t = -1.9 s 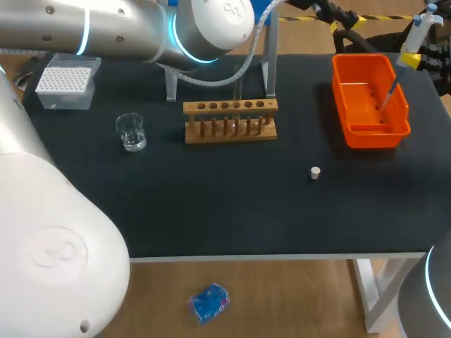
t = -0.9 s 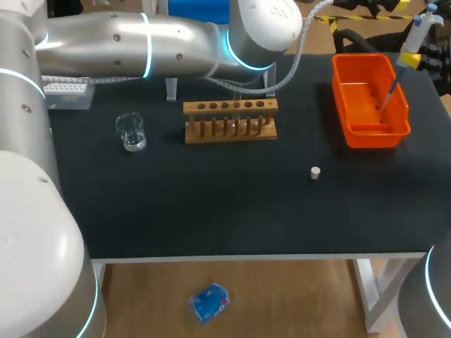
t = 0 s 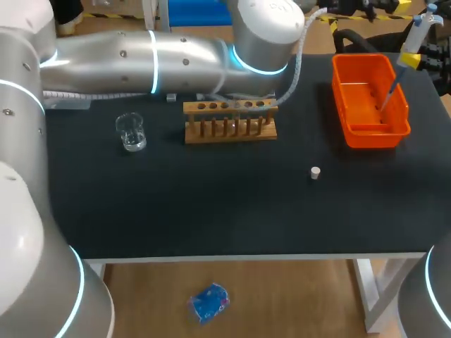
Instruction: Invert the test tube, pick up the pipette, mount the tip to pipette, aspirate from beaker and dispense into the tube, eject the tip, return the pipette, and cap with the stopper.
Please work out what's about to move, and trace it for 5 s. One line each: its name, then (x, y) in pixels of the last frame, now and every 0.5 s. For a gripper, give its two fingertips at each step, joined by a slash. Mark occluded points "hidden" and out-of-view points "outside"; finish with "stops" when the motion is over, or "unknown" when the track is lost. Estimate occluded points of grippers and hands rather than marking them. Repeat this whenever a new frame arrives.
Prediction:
white and blue pipette: (414, 44) (414, 44) (414, 44) (413, 46) (412, 48) (413, 46) (414, 44) (414, 44) (409, 45) (384, 48) (359, 51)
robot's left gripper: (411, 3)/(411, 3) (418, 4)/(418, 4) (421, 9)/(421, 9) (420, 12)/(420, 13) (419, 17)/(419, 17) (419, 9)/(419, 9) outside outside/(387, 6) outside/(364, 23) (335, 3)/(355, 25) (285, 34)/(305, 62)
robot's right gripper: (399, 54)/(399, 47) (399, 54)/(399, 47) (399, 55)/(399, 48) (399, 56)/(399, 49) (399, 57)/(399, 50) (399, 56)/(399, 49) (399, 54)/(400, 47) (399, 54)/(400, 48) (399, 54)/(399, 48) (391, 56)/(390, 49) (350, 64)/(348, 56)

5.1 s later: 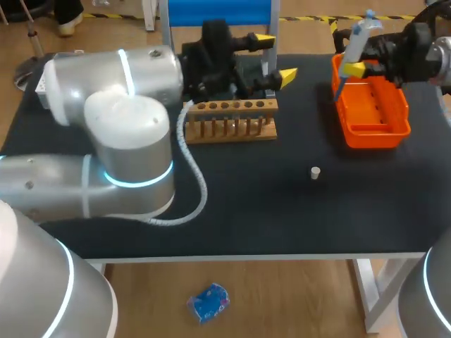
white and blue pipette: (354, 52) (330, 58) (313, 67) (285, 80) (260, 88) (244, 88) (242, 87) (242, 87) stops
robot's left gripper: (277, 41)/(296, 68) (250, 50)/(267, 78) (243, 58)/(260, 86) (238, 61)/(251, 89) (243, 67)/(255, 95) (246, 69)/(258, 98) (247, 73)/(256, 96) (249, 77)/(255, 92) (240, 69)/(253, 97) (240, 71)/(249, 91) (244, 77)/(247, 85)
robot's right gripper: (342, 66)/(340, 58) (318, 72)/(316, 64) (310, 83)/(308, 75) (276, 101)/(273, 92) (247, 104)/(244, 95) (235, 104)/(231, 95) (233, 103)/(229, 95) (233, 106)/(229, 98) stops

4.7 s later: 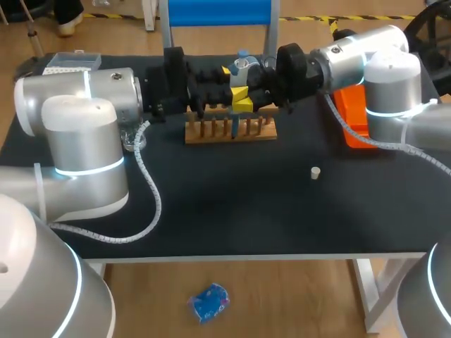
white and blue pipette: (239, 89) (239, 90) (233, 86) (222, 74) (210, 59) (201, 50) (190, 40) (186, 28) (183, 24) hidden hidden
robot's left gripper: (242, 75)/(248, 88) (244, 77)/(247, 85) (240, 72)/(243, 80) (215, 56)/(220, 63) (205, 36)/(212, 41) (199, 35)/(207, 39) (188, 21)/(196, 24) (183, 13)/(192, 15) (176, 10)/(185, 12) (174, 6)/(184, 7) (176, 5)/(185, 6)
robot's right gripper: (230, 106)/(225, 99) (230, 107)/(226, 100) (240, 107)/(229, 86) (262, 98)/(257, 70) (270, 77)/(276, 52) (272, 72)/(282, 49) (259, 61)/(276, 43) (243, 45)/(262, 29) (228, 39)/(247, 24) stops

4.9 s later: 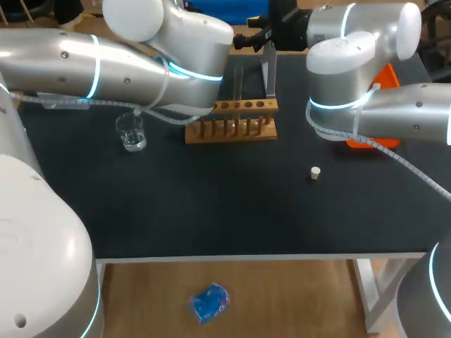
robot's left gripper: (175, 5)/(185, 7) (174, 4)/(184, 6) (176, 6)/(185, 8) (177, 11)/(186, 12) (178, 14)/(187, 15) (179, 15)/(189, 16) (178, 15)/(191, 17) (175, 15)/(194, 17) (175, 26)/(208, 30) (177, 35)/(211, 48) (194, 49)/(221, 70)
robot's right gripper: (225, 38)/(244, 24) (225, 38)/(244, 24) (225, 38)/(244, 24) (225, 38)/(244, 24) (225, 38)/(244, 24) (225, 38)/(244, 24) (225, 38)/(244, 24) (225, 38)/(244, 24) (225, 38)/(244, 24) (230, 36)/(247, 22) (257, 63)/(265, 42)

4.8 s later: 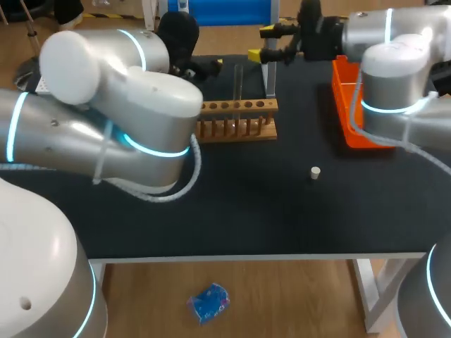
robot's left gripper: (188, 42)/(219, 60) (201, 52)/(221, 79) (202, 52)/(215, 80) (212, 47)/(219, 71) (221, 51)/(223, 70) (214, 55)/(223, 75) (221, 56)/(231, 77) stops
robot's right gripper: (245, 52)/(256, 34) (271, 64)/(280, 43) (278, 71)/(287, 51) (306, 108)/(312, 83) (319, 123)/(322, 96) (319, 123)/(322, 96) (319, 123)/(322, 96) (320, 125)/(323, 98) (331, 160)/(339, 136) (330, 168)/(338, 143) (325, 169)/(338, 150)

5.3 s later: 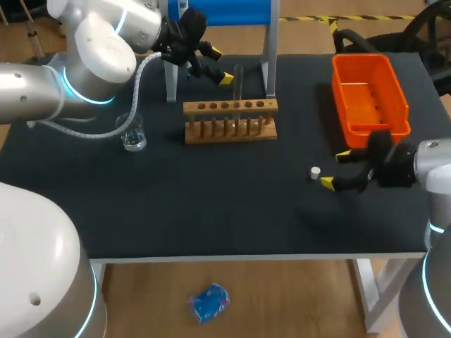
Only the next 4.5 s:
small white stopper: (315, 173) (315, 173) (315, 173) (315, 173) hidden hidden (315, 173) (315, 173) (314, 172) (315, 144)
robot's right gripper: (321, 180)/(334, 160) (313, 183)/(327, 163) (308, 180)/(321, 160) (304, 175)/(314, 160) (304, 172)/(311, 161) (305, 173)/(311, 164) (307, 172)/(312, 164) (310, 171)/(312, 167) (308, 170)/(311, 166) (309, 142)/(311, 138)

